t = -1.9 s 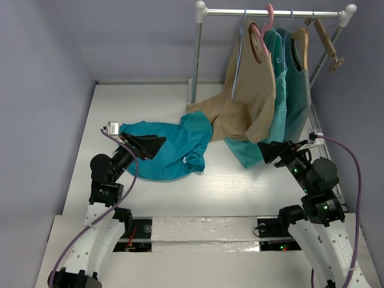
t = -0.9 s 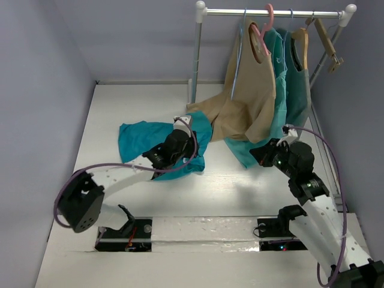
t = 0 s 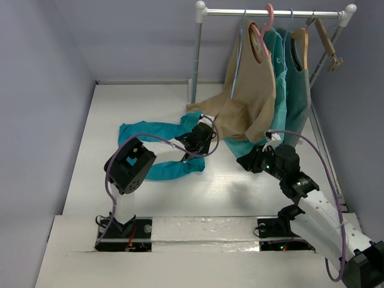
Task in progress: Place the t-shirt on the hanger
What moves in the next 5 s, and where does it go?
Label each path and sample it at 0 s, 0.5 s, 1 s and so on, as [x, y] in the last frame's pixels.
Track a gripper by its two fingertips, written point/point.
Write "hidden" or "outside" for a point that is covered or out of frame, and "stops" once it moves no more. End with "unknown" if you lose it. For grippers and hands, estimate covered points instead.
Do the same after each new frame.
robot's left gripper: [202, 145]/[207, 146] [203, 141]/[205, 141] [206, 129]/[207, 129] [205, 128]/[206, 128] [204, 127]/[205, 127] [203, 127]/[204, 127] [198, 124]/[199, 124] [186, 133]/[196, 134] [191, 147]/[200, 149] [194, 143]/[195, 143] [195, 141]/[196, 141]
robot's right gripper: [236, 160]/[240, 159] [223, 163]/[232, 162] [202, 160]/[214, 157] [199, 151]/[209, 148] [202, 147]/[205, 147] [194, 145]/[195, 145] [202, 143]/[202, 143] [203, 140]/[203, 140] [205, 141]/[205, 141] [207, 141]/[207, 141] [212, 135]/[212, 135]

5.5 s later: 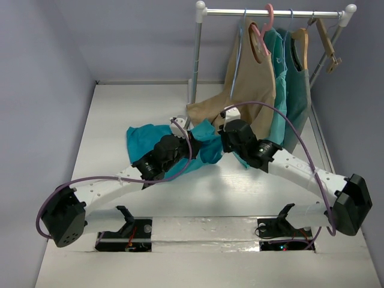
light blue wire hanger: [239, 55] [239, 55] [239, 55] [239, 55] [242, 55] [243, 70] [241, 123] [241, 160] [235, 164] [226, 159] [221, 156]
robot's left gripper: [200, 142]/[202, 142] [200, 142]/[201, 142] [202, 141]/[203, 141] [201, 142]/[203, 143] [202, 142]/[203, 143] [201, 142]/[203, 142] [198, 131]/[199, 131] [193, 124]/[194, 124] [194, 124]/[195, 124] [193, 123]/[194, 123] [188, 120]/[190, 120]
robot's right gripper: [223, 138]/[224, 138] [225, 122]/[228, 121] [235, 57]/[251, 57] [238, 51]/[242, 51] [240, 53]/[240, 53] [242, 60]/[242, 60] [234, 125]/[234, 125] [250, 161]/[250, 161] [239, 161]/[239, 161] [233, 154]/[233, 154] [235, 147]/[235, 147]

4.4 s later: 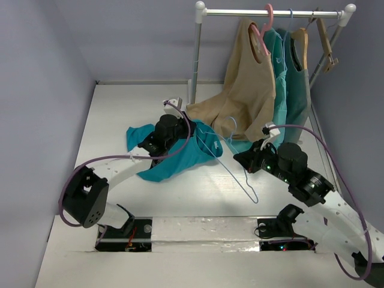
teal t-shirt: [173, 149] [172, 148] [171, 147] [169, 146] [171, 137] [172, 131] [173, 130] [175, 130] [175, 132] [176, 134] [176, 136]
light blue wire hanger: [228, 160] [222, 157] [216, 154] [208, 149] [193, 132] [188, 122] [191, 122] [194, 121] [194, 118] [194, 114] [193, 111]
robot's left gripper: [194, 124]/[195, 124] [188, 121]/[189, 121] [194, 121]/[195, 121] [201, 126]/[202, 126] [199, 128]/[200, 129] [189, 121]/[203, 123] [167, 89]/[181, 83] [186, 89]/[193, 87] [200, 99]/[208, 97] [198, 99]/[203, 97] [196, 100]/[198, 99]
robot's right gripper: [233, 156]/[233, 156] [236, 147]/[236, 147] [224, 149]/[224, 149] [209, 147]/[209, 147] [196, 135]/[196, 135] [204, 125]/[204, 125] [207, 127]/[207, 127] [206, 128]/[206, 128] [202, 124]/[202, 124] [199, 125]/[199, 125] [194, 132]/[201, 127]

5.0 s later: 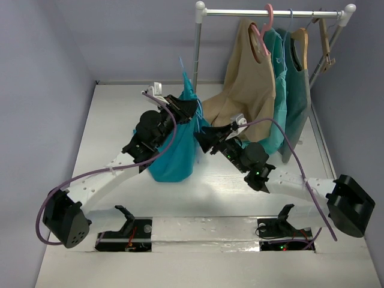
teal t-shirt: [176, 136] [176, 135] [175, 134] [175, 131] [175, 128] [176, 134] [176, 148] [177, 154] stops
light blue wire hanger: [193, 111] [188, 110] [183, 108] [180, 105] [177, 102] [173, 112] [175, 124] [176, 127] [177, 127] [179, 128] [180, 130]
robot's left gripper: [196, 100]/[198, 99] [184, 96]/[185, 96] [183, 98]/[184, 98] [185, 95]/[187, 95] [181, 83]/[181, 83] [175, 88]/[176, 88] [176, 106]/[177, 105] [175, 107]/[176, 106] [177, 107]/[178, 107] [179, 110]/[180, 110] [180, 112]/[181, 111]
robot's right gripper: [194, 132]/[201, 127] [210, 139]/[218, 134] [199, 141]/[204, 135] [193, 149]/[193, 149] [190, 162]/[190, 162] [190, 171]/[190, 171] [182, 172]/[191, 164] [198, 174]/[206, 168] [192, 177]/[197, 172] [184, 159]/[187, 156] [183, 148]/[183, 148]

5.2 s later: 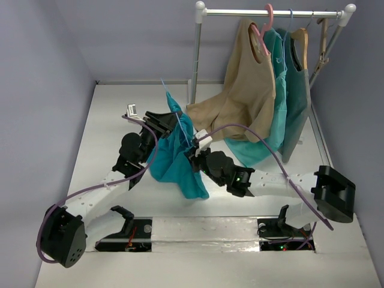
teal t-shirt: [177, 152] [179, 153] [181, 154] [183, 153] [186, 151] [188, 150] [188, 146] [187, 146] [186, 145] stops
light blue wire hanger: [181, 131] [186, 136] [190, 140] [192, 140] [194, 140] [196, 139] [194, 131] [192, 130] [190, 129] stops
robot's left gripper: [177, 114]/[180, 111] [175, 109]/[179, 106] [176, 107]/[177, 106] [161, 93]/[162, 92] [152, 87]/[153, 86] [137, 91]/[148, 83] [169, 118]/[175, 115] [188, 120]/[193, 118] [193, 115]/[194, 115] stops
robot's right gripper: [185, 151]/[185, 151] [192, 160]/[192, 160] [194, 162]/[194, 162] [199, 168]/[199, 168] [205, 169]/[205, 169] [209, 164]/[209, 164] [205, 154]/[205, 154] [202, 155]/[202, 155] [199, 155]/[199, 155] [199, 166]/[215, 153] [199, 163]/[209, 155]

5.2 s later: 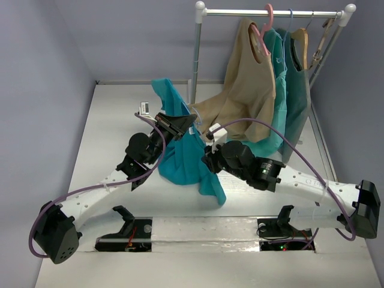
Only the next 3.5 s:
teal t-shirt: [185, 144] [191, 139] [202, 129] [216, 116] [219, 104] [219, 99] stops
light blue wire hanger: [190, 127] [201, 121] [218, 104] [235, 82] [237, 63] [240, 56] [238, 53] [235, 51]
robot's left gripper: [195, 115]/[196, 114] [190, 115]/[194, 112] [161, 115]/[169, 115] [150, 123]/[161, 124] [150, 130]/[162, 130] [150, 130]/[162, 131] [150, 131]/[162, 131] [152, 131]/[167, 131]
robot's right gripper: [202, 157]/[203, 156] [211, 151]/[211, 151] [235, 127]/[235, 127] [247, 114]/[247, 114] [249, 84]/[249, 84] [252, 85]/[252, 85] [248, 75]/[248, 75] [237, 82]/[257, 79]

